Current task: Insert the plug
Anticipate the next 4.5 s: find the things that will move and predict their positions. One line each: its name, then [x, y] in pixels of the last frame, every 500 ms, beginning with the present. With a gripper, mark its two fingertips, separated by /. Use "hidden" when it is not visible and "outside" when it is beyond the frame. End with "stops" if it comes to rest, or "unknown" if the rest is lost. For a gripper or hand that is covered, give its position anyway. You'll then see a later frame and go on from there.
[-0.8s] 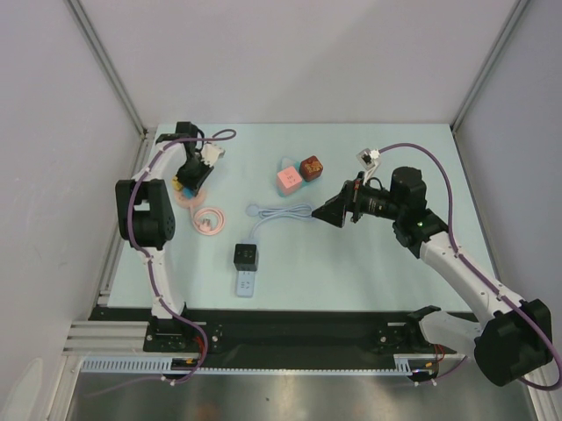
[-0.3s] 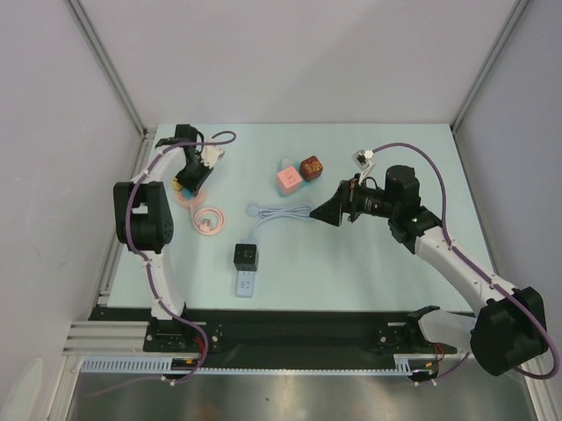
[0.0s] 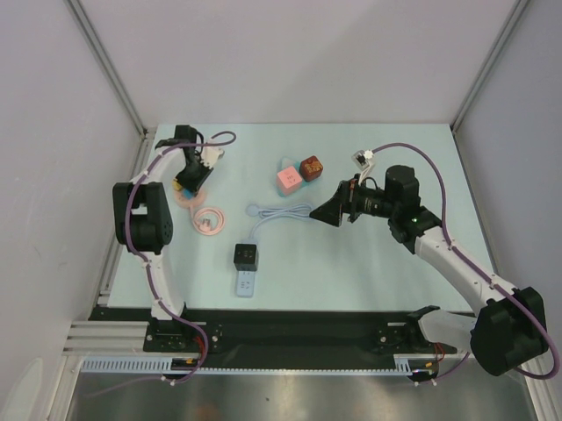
blue plug: [189, 190] [193, 190] [198, 189] [201, 189] [203, 187] [203, 187] [203, 187] hidden hidden hidden
round pink power socket: [190, 193] [193, 192] [197, 190] [200, 189] [200, 189] [200, 189] [200, 189] hidden hidden hidden
yellow plug: [178, 183] [182, 182] [186, 180] [190, 177] stops
robot's left gripper: [193, 193]/[196, 196] [195, 193]/[198, 195] [203, 194]/[206, 196] [206, 193]/[209, 195] [204, 192]/[213, 198] [200, 190]/[215, 201] [198, 168]/[218, 183] [224, 127]/[254, 139] [252, 185]/[271, 199] [246, 180]/[266, 197]
robot's right gripper: [310, 214]/[323, 206] [308, 218]/[321, 209] [306, 222]/[320, 211] [306, 225]/[320, 213] [306, 225]/[321, 212] [313, 216]/[329, 206] [317, 211]/[334, 203] [337, 189]/[362, 188] [350, 186]/[376, 191] [355, 184]/[381, 189]

